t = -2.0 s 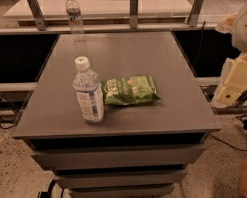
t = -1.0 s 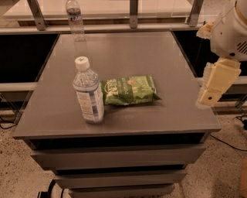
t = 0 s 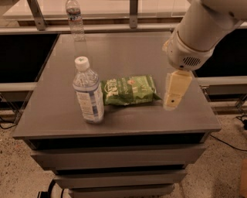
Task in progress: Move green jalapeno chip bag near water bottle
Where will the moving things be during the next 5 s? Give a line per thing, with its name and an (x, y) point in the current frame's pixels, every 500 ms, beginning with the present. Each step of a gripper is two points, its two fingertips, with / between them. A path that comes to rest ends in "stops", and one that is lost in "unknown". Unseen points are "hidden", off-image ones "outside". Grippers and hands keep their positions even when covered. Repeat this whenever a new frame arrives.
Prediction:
green jalapeno chip bag: (129, 90) (129, 90) (129, 90) (129, 91) (127, 94) (130, 87) (135, 75) (134, 57) (130, 46) (125, 42) (126, 39)
robot gripper with yellow fingers: (169, 108)/(164, 49) (159, 113)/(154, 59) (151, 116)/(147, 67) (145, 114)/(142, 76) (142, 104)/(140, 86) (143, 95)/(142, 85) (147, 84)/(146, 74) (145, 67)/(145, 58) (142, 57)/(142, 49) (137, 52)/(137, 44) (137, 50)/(138, 41)

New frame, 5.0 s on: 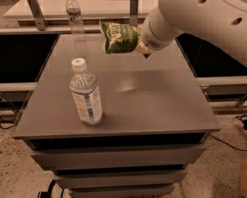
green jalapeno chip bag: (126, 39) (129, 28) (128, 19) (124, 15) (122, 15) (120, 16) (117, 20) (112, 19) (107, 19) (103, 20) (102, 26)
robot gripper with yellow fingers: (137, 50)/(138, 41) (140, 39)/(140, 32) (139, 30)/(139, 23) (134, 26)/(135, 19) (132, 26)/(133, 19) (130, 26)/(130, 20) (126, 28)/(127, 22) (122, 28)/(122, 21) (117, 27)/(117, 20) (113, 27)/(113, 21) (112, 33)/(113, 22)

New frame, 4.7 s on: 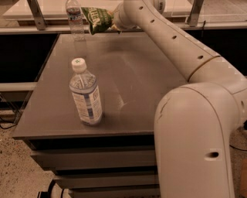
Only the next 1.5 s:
green jalapeno chip bag: (102, 20) (102, 28) (102, 36) (102, 42)
robot gripper with yellow fingers: (112, 27)/(112, 21) (111, 36)/(113, 23) (111, 44)/(114, 25) (111, 50)/(115, 26)

